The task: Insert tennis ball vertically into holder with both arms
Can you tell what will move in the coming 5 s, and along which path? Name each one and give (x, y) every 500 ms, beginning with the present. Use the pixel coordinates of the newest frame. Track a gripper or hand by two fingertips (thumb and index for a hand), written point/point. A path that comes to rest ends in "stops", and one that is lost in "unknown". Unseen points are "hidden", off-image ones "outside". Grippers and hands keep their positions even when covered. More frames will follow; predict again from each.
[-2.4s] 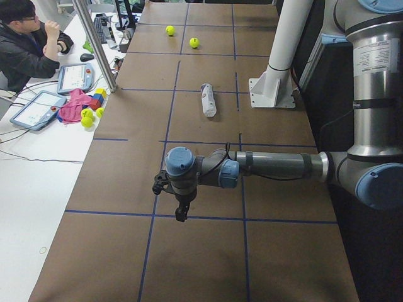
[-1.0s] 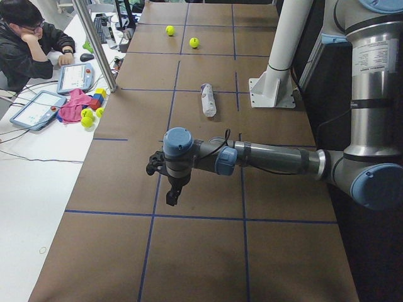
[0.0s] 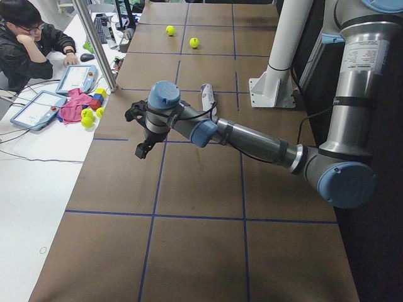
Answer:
hand on the left: (23, 36)/(29, 37) (18, 34)/(18, 33) (16, 32)/(12, 30) (19, 33)/(14, 31) (22, 34)/(17, 31) stops
robot's left gripper: (143, 157)/(159, 142) (153, 109)/(171, 101) (170, 82)/(187, 78) (185, 75)/(200, 72) (197, 76)/(212, 74) (198, 80)/(212, 80) (200, 84)/(213, 85) (201, 87)/(214, 88) (203, 89)/(216, 90) stops

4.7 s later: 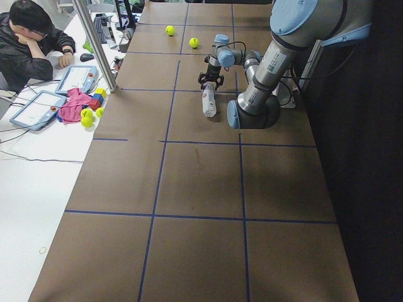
clear tennis ball can: (208, 100) (208, 100) (208, 101) (208, 97) (207, 92) (203, 74) (199, 56) (195, 52) (189, 60) (185, 67) (186, 70)
robot's left gripper: (201, 90)/(215, 91) (201, 92)/(214, 93) (201, 92)/(214, 94) (201, 92)/(212, 93) (200, 83)/(211, 85) (195, 55)/(206, 57) (190, 33)/(201, 32) (186, 29)/(198, 26) (180, 46)/(192, 42) (178, 56)/(189, 52) (179, 63)/(190, 59)
robot's right gripper: outside outside outside outside outside outside outside outside outside outside (194, 1)/outside

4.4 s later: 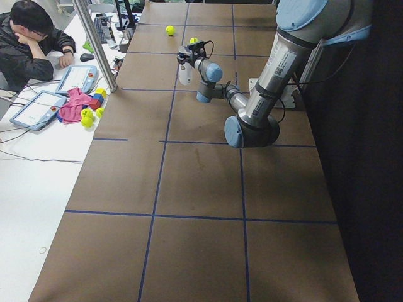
clear tennis ball can: (185, 66) (186, 69) (186, 72) (186, 73) (186, 73) (186, 73) (186, 73) (187, 73) (188, 74) stops
yellow tennis ball: (194, 43) (194, 43) (194, 43) (194, 43) (194, 43) (194, 43) (194, 43) (193, 41) (191, 38) (189, 35) (191, 33)
hand on the right: (60, 62)/(64, 67) (60, 62)/(64, 67) (60, 62)/(64, 67) (60, 62)/(64, 67) (60, 62)/(64, 67) (60, 62)/(64, 67) (58, 54)/(61, 60) (55, 45)/(56, 51) (52, 40)/(51, 45) (49, 36)/(45, 39) (49, 35)/(46, 38)
robot's left gripper: (178, 54)/(190, 50) (179, 62)/(190, 58) (179, 63)/(190, 59) (179, 62)/(190, 58) (179, 62)/(190, 58) (179, 62)/(190, 58) (179, 63)/(190, 58) (179, 63)/(190, 58) (179, 62)/(190, 58) (181, 63)/(192, 58) (182, 65)/(193, 60)
robot's right gripper: outside outside (190, 10)/(186, 6) (188, 25)/(186, 20) (189, 36)/(186, 30) (192, 42)/(189, 35) (194, 46)/(191, 40) (195, 47)/(192, 42) (193, 44)/(191, 40) (189, 40)/(188, 35) (191, 38)/(190, 34)

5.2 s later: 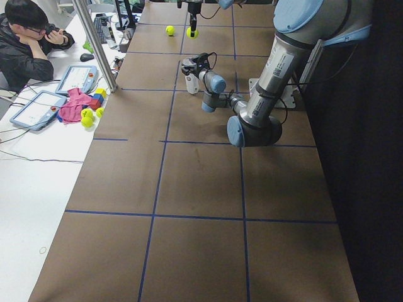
yellow tennis ball: (192, 33) (190, 36) (187, 40) (186, 44) (188, 50) (189, 55) (191, 66) (192, 78) (193, 87) stops
hand on the right: (50, 35)/(46, 38) (49, 35)/(46, 38) (49, 35)/(46, 38) (51, 38)/(50, 41) (61, 47)/(64, 50) (70, 57)/(78, 60) (69, 58)/(75, 61) (66, 59)/(71, 62) (64, 60)/(68, 62) stops
robot's right gripper: (192, 37)/(191, 33) (192, 36)/(192, 33) (188, 41)/(189, 37) (183, 50)/(185, 45) (186, 58)/(187, 52) (188, 60)/(189, 55) (190, 62)/(191, 55) (191, 60)/(191, 52) (182, 48)/(182, 40) (174, 29)/(171, 22) (172, 17)/(167, 10)

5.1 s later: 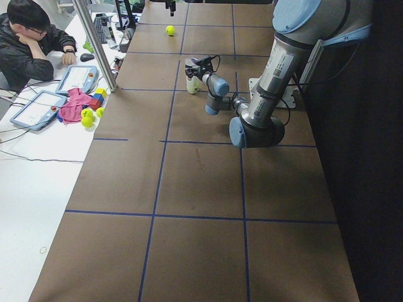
yellow tennis ball: (170, 30) (170, 30) (170, 30) (170, 30) (170, 30) (170, 30) (168, 30) (170, 31) (174, 33) (183, 39) (189, 45)
robot's right gripper: (171, 16)/(166, 9) (167, 19)/(162, 13) (171, 22)/(166, 16) (174, 29)/(169, 23) (175, 32)/(169, 25) (175, 34)/(170, 27) (173, 33)/(169, 28) (168, 32)/(166, 28) (171, 37)/(170, 33) (187, 43)/(187, 39) (192, 51)/(192, 47)

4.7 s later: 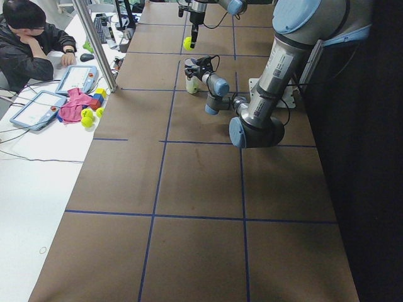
yellow tennis ball: (189, 43) (189, 47) (190, 50) (190, 63) (191, 77) (191, 77) (191, 77) (191, 77) (191, 77) (191, 77) hidden
hand on the left: (22, 36)/(17, 34) (22, 36)/(17, 33) (21, 35)/(16, 33) (23, 33)/(22, 27) (24, 32)/(27, 20) (24, 29)/(29, 21) (25, 25)/(31, 21) (24, 23)/(33, 21) (21, 25)/(32, 18) (17, 25)/(25, 24) (17, 25)/(24, 25)
robot's left gripper: (185, 67)/(196, 62) (186, 67)/(196, 62) (186, 67)/(196, 62) (185, 67)/(196, 62) (185, 67)/(196, 62) (185, 66)/(196, 62) (182, 64)/(194, 59) (181, 58)/(194, 52) (180, 56)/(193, 50) (175, 54)/(189, 50) (168, 58)/(181, 53)
robot's right gripper: (191, 47)/(191, 43) (193, 53)/(193, 49) (192, 55)/(192, 50) (192, 56)/(192, 50) (192, 55)/(192, 48) (192, 54)/(192, 47) (190, 50)/(190, 43) (184, 38)/(183, 31) (178, 22)/(175, 15) (178, 8)/(174, 1) outside

